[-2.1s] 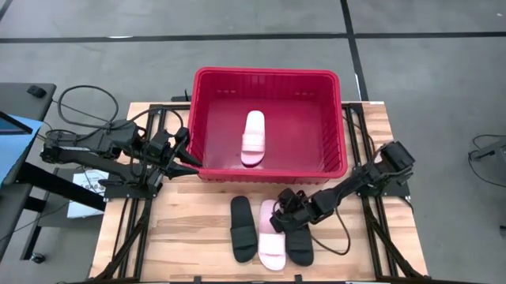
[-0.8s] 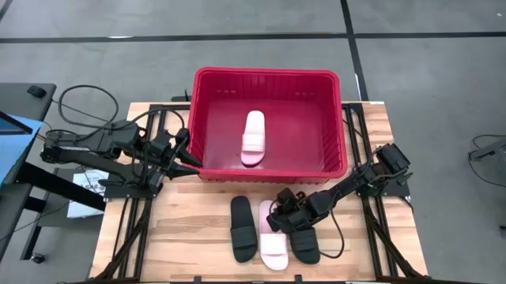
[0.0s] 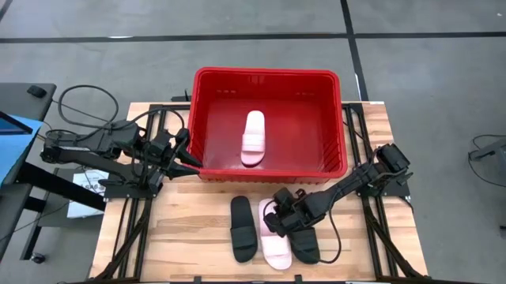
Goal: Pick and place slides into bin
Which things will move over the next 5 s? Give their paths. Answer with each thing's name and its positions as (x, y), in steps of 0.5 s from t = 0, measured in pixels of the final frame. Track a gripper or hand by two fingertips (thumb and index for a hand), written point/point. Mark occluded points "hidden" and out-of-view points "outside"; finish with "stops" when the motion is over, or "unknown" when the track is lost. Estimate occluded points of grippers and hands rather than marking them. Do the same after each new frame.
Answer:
pink slide sandal: (274, 234) (275, 230) (272, 212) (267, 190) (263, 169) (261, 148) (256, 130) (251, 124) (250, 125) (249, 128) (249, 130)
robot's left gripper: (203, 166)/(200, 172) (203, 166)/(200, 172) (203, 166)/(200, 172) (203, 167)/(200, 172) (203, 166)/(200, 172) (211, 139)/(211, 145) (227, 129)/(228, 136) (231, 133)/(232, 139) (234, 132)/(234, 141) (239, 137)/(238, 146) (240, 136)/(239, 145)
robot's right gripper: (275, 207)/(275, 207) (276, 202)/(276, 202) (275, 191)/(275, 191) (269, 170)/(269, 170) (267, 138)/(267, 138) (267, 118)/(267, 118) (261, 99)/(261, 99) (252, 92)/(252, 92) (251, 95)/(251, 95) (250, 100)/(250, 100) (248, 101)/(248, 101)

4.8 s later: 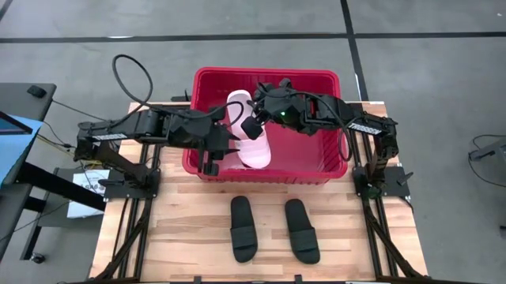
pink slide sandal: (248, 129) (249, 131) (250, 132) (252, 132) (254, 131) (255, 129) (238, 129) (228, 116) (220, 108) (225, 112) (231, 117)
robot's left gripper: (240, 140)/(239, 149) (241, 139)/(241, 148) (244, 145)/(243, 153) (242, 149)/(241, 154) (247, 148)/(246, 152) (247, 145)/(247, 145) (240, 145)/(240, 145) (222, 131)/(222, 131) (213, 119)/(213, 119) (219, 118)/(219, 118) (225, 123)/(225, 123)
robot's right gripper: (249, 100)/(249, 100) (247, 102)/(247, 102) (248, 104)/(248, 104) (248, 106)/(248, 106) (251, 104)/(251, 104) (249, 106)/(252, 103) (257, 121)/(263, 111) (281, 126)/(288, 113) (305, 112)/(314, 99) (323, 101)/(332, 89) (326, 100)/(336, 87)

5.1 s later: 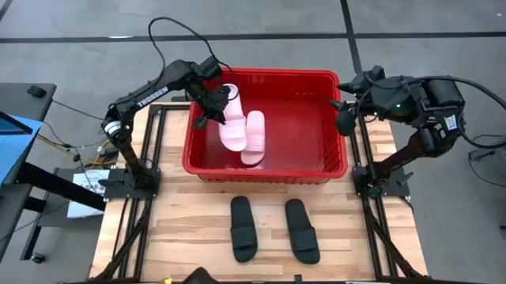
pink slide sandal: (232, 118) (227, 121) (227, 127) (228, 128) (229, 129) (229, 129) (229, 128) (229, 128) (228, 129) (227, 136) (227, 136)
human hand: outside outside (168, 267)/(176, 273) (170, 267)/(178, 273) (172, 266)/(180, 273) (173, 265)/(184, 273) (173, 263)/(194, 271) (171, 266)/(194, 271) (169, 269)/(193, 272) (168, 272)/(191, 275) (168, 276)/(184, 281)
robot's left gripper: (224, 123)/(224, 123) (219, 125)/(219, 125) (221, 130)/(221, 130) (223, 131)/(223, 131) (223, 131)/(223, 131) (224, 134)/(224, 134) (224, 129)/(224, 130) (225, 129)/(224, 130) (225, 129)/(225, 130) (226, 128)/(224, 132) (222, 124)/(221, 128)
robot's right gripper: (326, 100)/(335, 87) (327, 99)/(336, 88) (332, 97)/(342, 86) (336, 96)/(346, 84) stops

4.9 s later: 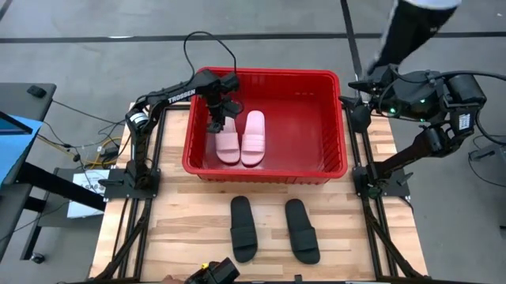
robot's left gripper: (223, 125)/(222, 130) (224, 111)/(223, 115) (235, 81)/(235, 87) (215, 80)/(215, 87) (180, 96)/(181, 102) (164, 103)/(165, 109) (169, 113)/(169, 120) stops
robot's right gripper: (338, 97)/(347, 85) (343, 93)/(353, 82) (341, 99)/(349, 87) (333, 118)/(342, 105) (322, 147)/(330, 134) (292, 164)/(301, 150) (295, 202)/(298, 189) (313, 233)/(315, 225) (317, 245)/(318, 237) (308, 244)/(308, 236) (305, 237)/(304, 229)

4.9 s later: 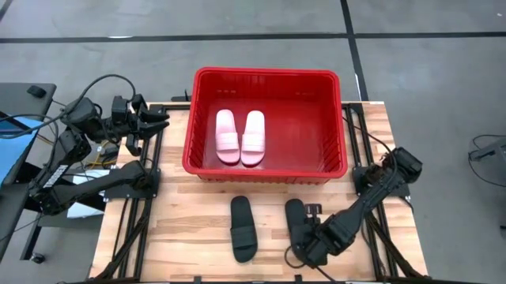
black slide sandal: (302, 231) (302, 231) (302, 231) (303, 231) (303, 231) (303, 233) (302, 232) (301, 230) (300, 229) (297, 229) (290, 224)
robot's right gripper: (305, 237)/(304, 229) (305, 236)/(303, 229) (303, 238)/(301, 231) (302, 238)/(301, 231) (302, 238)/(301, 232) (302, 235)/(302, 235) (299, 236)/(299, 236) (302, 234)/(302, 234) (301, 233)/(301, 233) (301, 232)/(301, 232) (297, 230)/(297, 230)

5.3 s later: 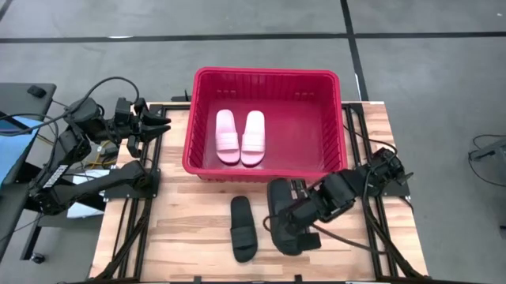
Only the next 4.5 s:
black slide sandal: (284, 217) (274, 187) (271, 161) stops
robot's right gripper: (289, 219)/(289, 219) (276, 190)/(276, 190) (274, 160)/(274, 160) (280, 130)/(280, 130) (282, 127)/(282, 127) (282, 137)/(282, 137) (281, 149)/(280, 145) (277, 150)/(275, 143) (273, 154)/(271, 147) (273, 163)/(271, 156)

